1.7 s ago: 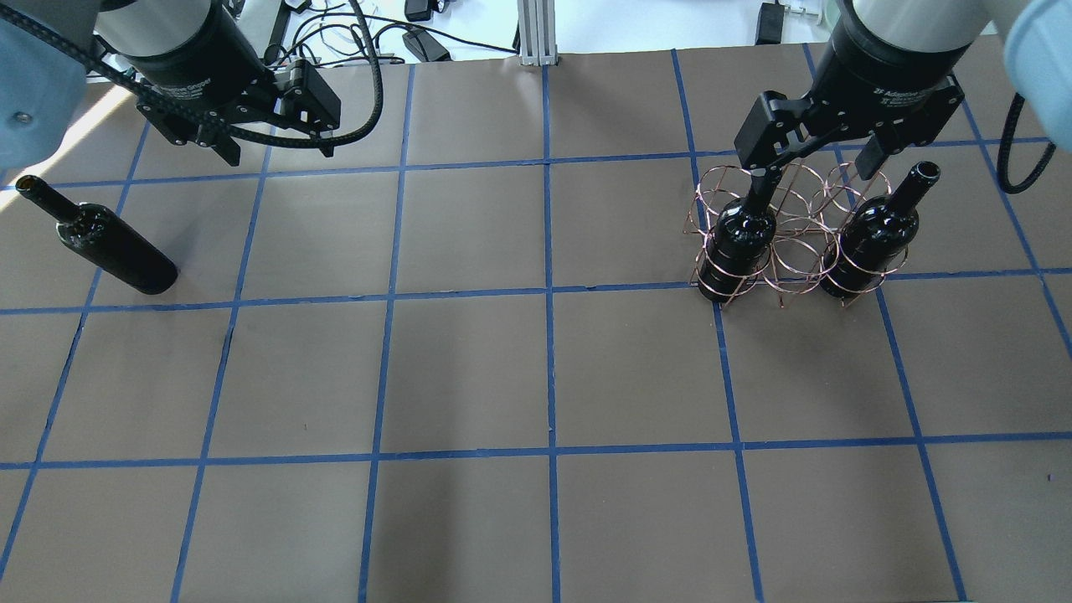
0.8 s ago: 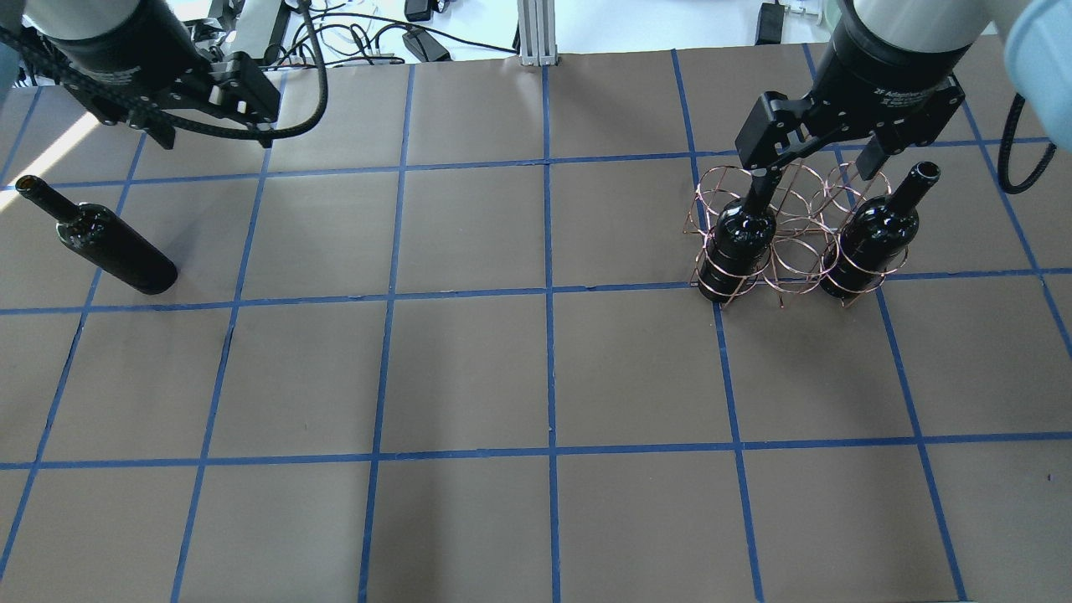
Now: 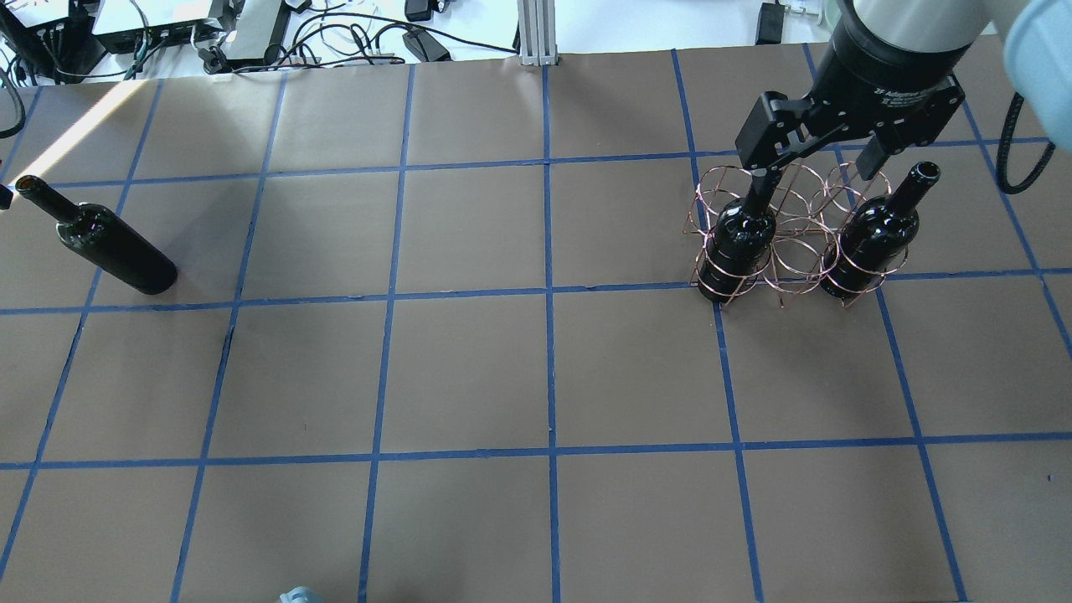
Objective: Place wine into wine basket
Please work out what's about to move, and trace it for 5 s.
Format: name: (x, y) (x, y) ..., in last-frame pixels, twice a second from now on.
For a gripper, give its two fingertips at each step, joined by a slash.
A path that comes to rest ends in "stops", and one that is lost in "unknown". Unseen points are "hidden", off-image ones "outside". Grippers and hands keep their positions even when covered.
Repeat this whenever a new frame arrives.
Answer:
dark wine bottle: (105, 241) (105, 241) (105, 241) (105, 241) (119, 245) (182, 280) (304, 341) (414, 395) (431, 406) (438, 414) (438, 422)
robot's left gripper: outside/(3, 197) outside/(51, 187) (28, 189)/(88, 188) (49, 196)/(78, 196) (62, 187)/(84, 188) (118, 235)/(143, 232) (274, 286)/(301, 281) (385, 353)/(412, 347) (399, 362)/(426, 357) (399, 358)/(428, 352) (381, 346)/(438, 334)

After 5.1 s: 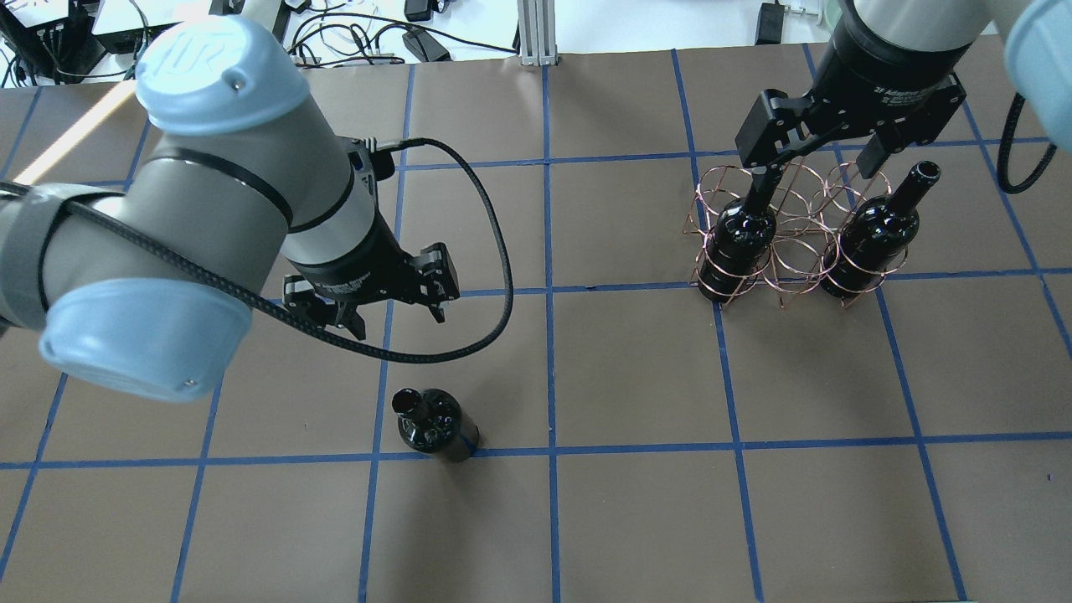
robot's left gripper: (370, 332)/(435, 318) (252, 277)/(344, 254) (204, 266)/(297, 238) (106, 227)/(202, 195) (53, 219)/(150, 187) (49, 222)/(147, 191) (50, 225)/(148, 194) (51, 228)/(149, 196) (52, 230)/(150, 198) (52, 231)/(151, 199) (73, 233)/(169, 203)
robot's right gripper: (762, 184)/(860, 171) (730, 191)/(834, 185) (557, 238)/(656, 240) (425, 301)/(515, 311) (383, 343)/(469, 355) (389, 377)/(471, 387) (390, 382)/(469, 391) (385, 394)/(463, 401) (396, 397)/(453, 402) (411, 397)/(438, 399) (445, 362)/(475, 362)

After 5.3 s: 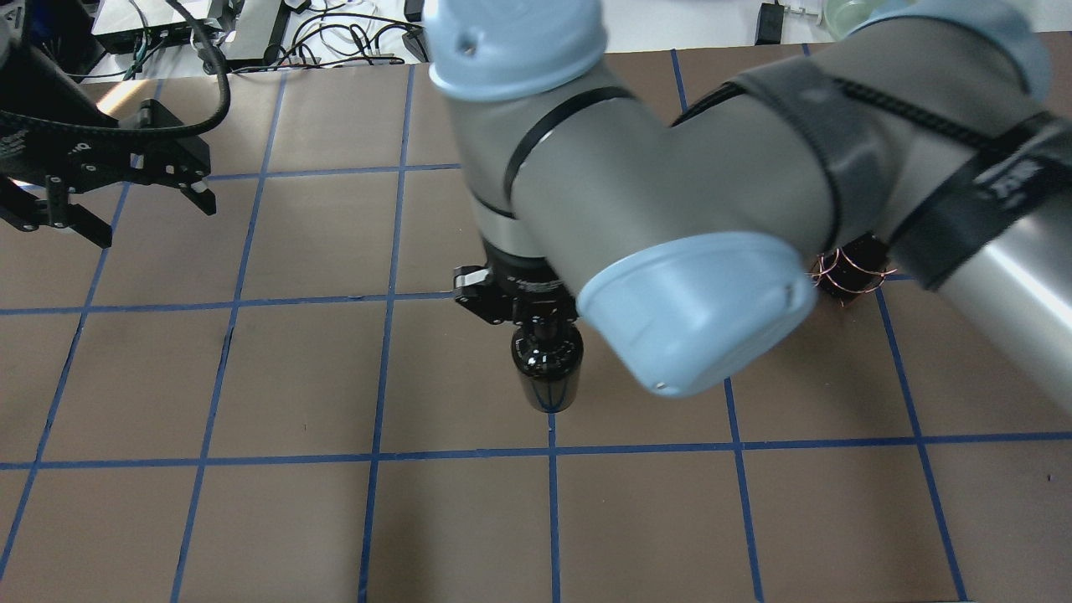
dark wine bottle: (546, 358) (733, 315) (855, 245) (882, 195) (859, 196) (845, 200) (839, 208) (828, 222) (815, 235) stops
robot's left gripper: (115, 237)/(211, 206) (194, 271)/(292, 252) (204, 231)/(300, 217) (214, 180)/(308, 168) (232, 190)/(323, 185) stops
robot's right gripper: (528, 332)/(561, 330) (731, 275)/(767, 271) (898, 203)/(936, 200) (919, 136)/(954, 135) (891, 138)/(923, 138) (876, 142)/(907, 142) (869, 147)/(899, 148) (854, 170)/(882, 170) (838, 184)/(865, 185) (833, 195)/(860, 197) (815, 154)/(888, 161)

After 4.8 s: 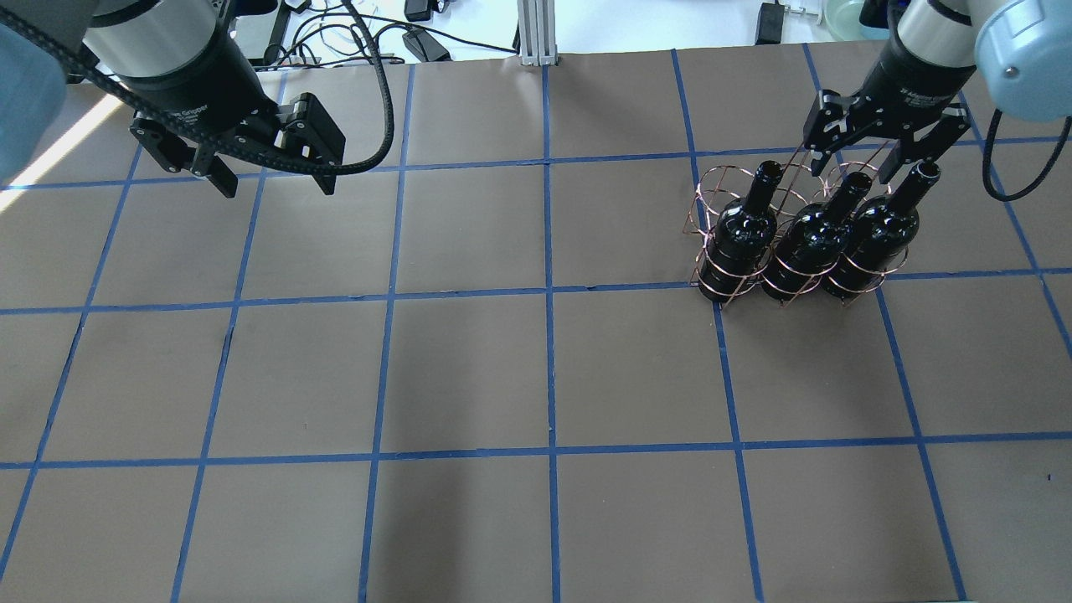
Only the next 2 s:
robot's right gripper: (824, 173)/(876, 179) (773, 150)/(865, 156) (719, 148)/(815, 151) (725, 157)/(821, 155) (734, 164)/(831, 158)

